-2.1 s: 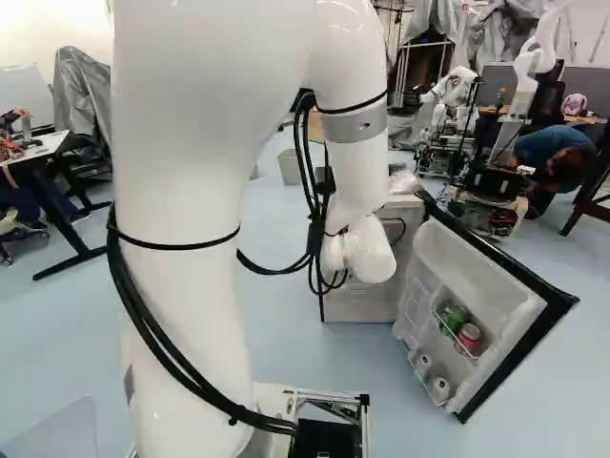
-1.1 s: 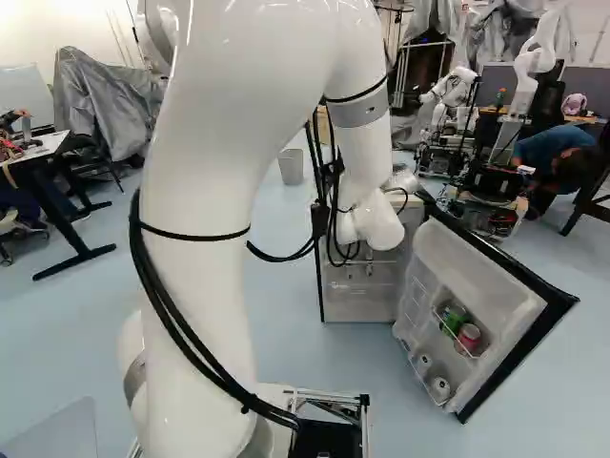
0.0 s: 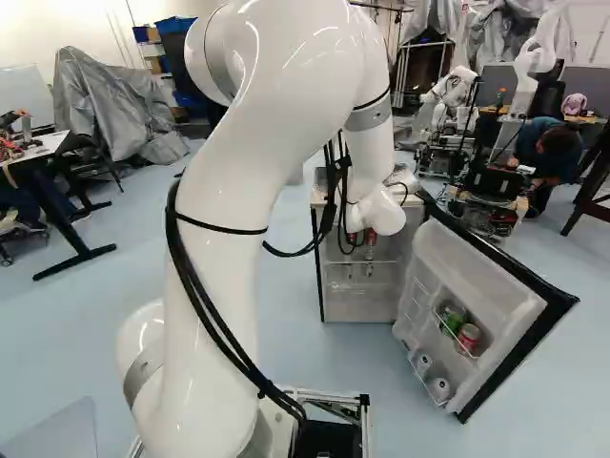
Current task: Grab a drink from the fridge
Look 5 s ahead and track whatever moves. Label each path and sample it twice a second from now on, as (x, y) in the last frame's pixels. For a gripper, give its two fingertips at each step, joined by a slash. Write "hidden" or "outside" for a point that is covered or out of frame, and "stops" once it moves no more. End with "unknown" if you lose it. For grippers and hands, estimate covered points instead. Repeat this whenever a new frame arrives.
robot's right gripper: (352, 167)/(364, 161) (352, 167)/(365, 164) (352, 168)/(365, 166) (344, 171)/(374, 166) (344, 176)/(382, 171) (364, 178)/(405, 174) (397, 187)/(442, 189) (435, 190)/(484, 201) (470, 194)/(521, 215) (482, 203)/(530, 229) (480, 208)/(523, 237)

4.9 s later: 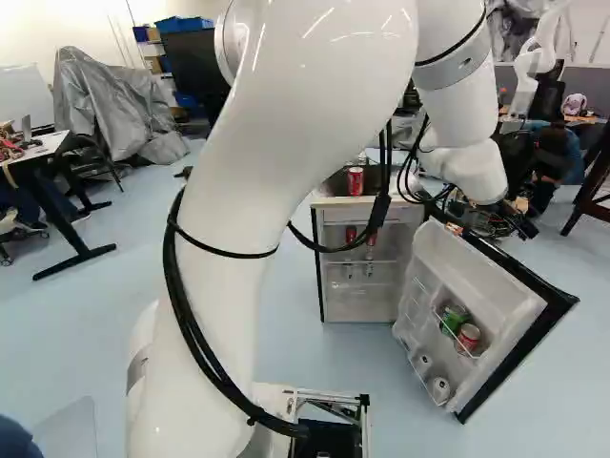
black mini fridge door: (474, 309) (474, 309) (474, 309) (474, 309) (474, 309) (474, 309) (474, 309) (468, 311) (461, 313) (445, 315) (421, 314)
robot's right gripper: (481, 207)/(525, 236) (476, 210)/(516, 240) (478, 216)/(517, 248) (480, 223)/(519, 256) (491, 218)/(531, 250) (485, 229)/(523, 261) (486, 235)/(524, 269) (485, 242)/(524, 278) (483, 249)/(522, 288) (475, 254)/(513, 295) (463, 258)/(501, 300)

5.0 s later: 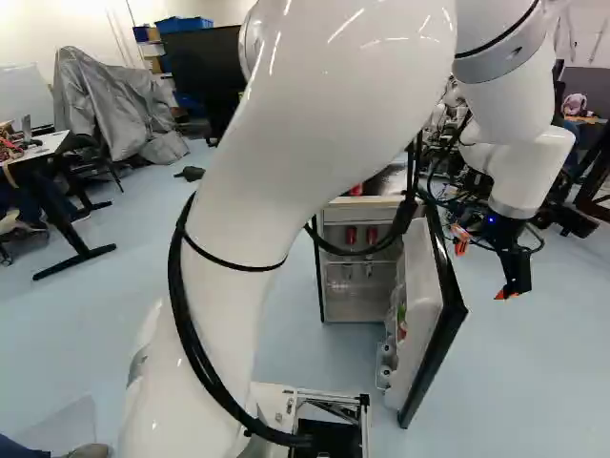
black mini fridge door: (421, 314) (405, 307) (391, 300) (386, 295) (383, 291) (381, 287) (378, 282) (376, 279) (375, 274) (373, 270) (372, 268)
robot's right gripper: (463, 258)/(501, 300) (448, 263)/(487, 306) (429, 265)/(467, 306) (410, 265)/(446, 305) (390, 265)/(425, 303) (371, 264)/(406, 299) (352, 261)/(387, 293) (337, 257)/(372, 284) (327, 248)/(363, 271) (324, 248)/(360, 269) (334, 263)/(374, 282)

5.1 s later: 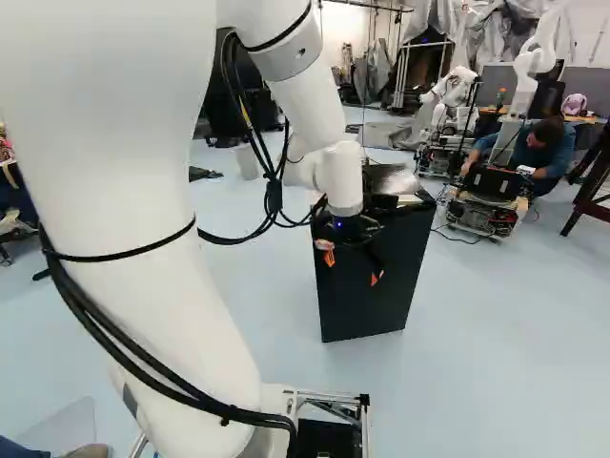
robot's right gripper: (336, 266)/(377, 283) (334, 271)/(376, 276) (334, 259)/(374, 259) (332, 246)/(372, 246) (332, 244)/(371, 245) (332, 242)/(371, 242) (332, 239)/(370, 239) (332, 235)/(370, 235) stops

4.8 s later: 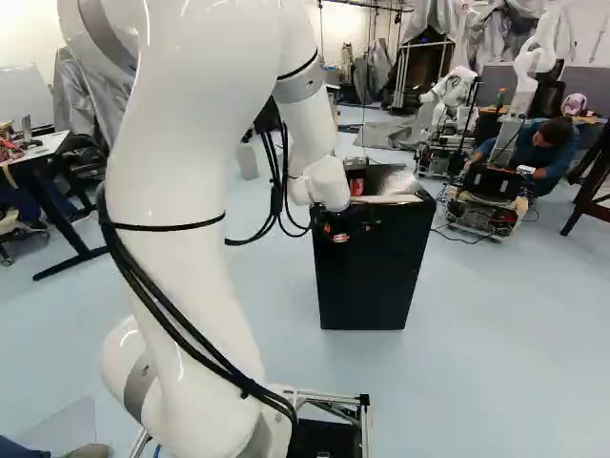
robot's right gripper: (332, 229)/(369, 228) (331, 234)/(369, 234) (326, 223)/(365, 224) (318, 205)/(357, 205) (317, 180)/(355, 180) (326, 175)/(364, 176) (338, 180)/(373, 181) (342, 177)/(371, 178) (349, 174)/(363, 174) (350, 165)/(364, 165) (347, 164)/(361, 164)

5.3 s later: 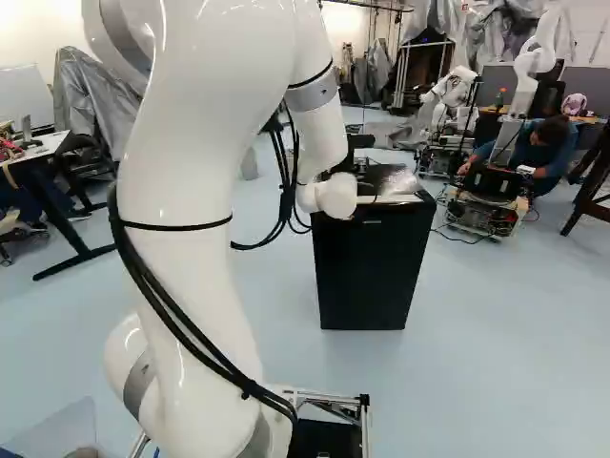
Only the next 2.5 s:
red soda can: hidden hidden (311, 183) (293, 199) (284, 213) (280, 220)
robot's right gripper: (342, 165)/(356, 165) (328, 168)/(342, 168) (308, 178)/(323, 178) (291, 194)/(306, 194) (281, 207)/(297, 208) (277, 214)/(294, 214)

